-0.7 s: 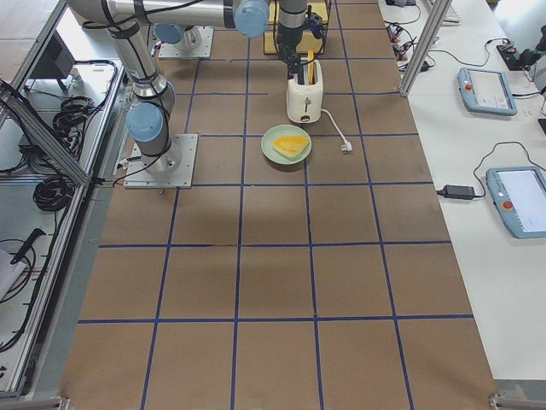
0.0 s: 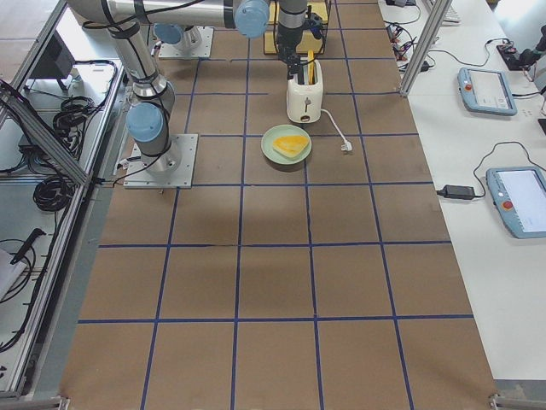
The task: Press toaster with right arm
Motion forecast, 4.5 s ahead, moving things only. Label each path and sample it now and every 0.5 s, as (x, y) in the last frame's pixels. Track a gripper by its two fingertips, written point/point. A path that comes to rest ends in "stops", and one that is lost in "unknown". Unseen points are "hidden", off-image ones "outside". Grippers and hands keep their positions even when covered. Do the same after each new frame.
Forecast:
black robot gripper: (288, 79)/(290, 75) (293, 83)/(294, 79) (303, 88)/(303, 86) (309, 95)/(309, 93) (308, 100)/(308, 98) (308, 105)/(308, 103) (307, 109)/(307, 107) (306, 112)/(306, 110) (310, 105)/(310, 103) (314, 97)/(314, 94)

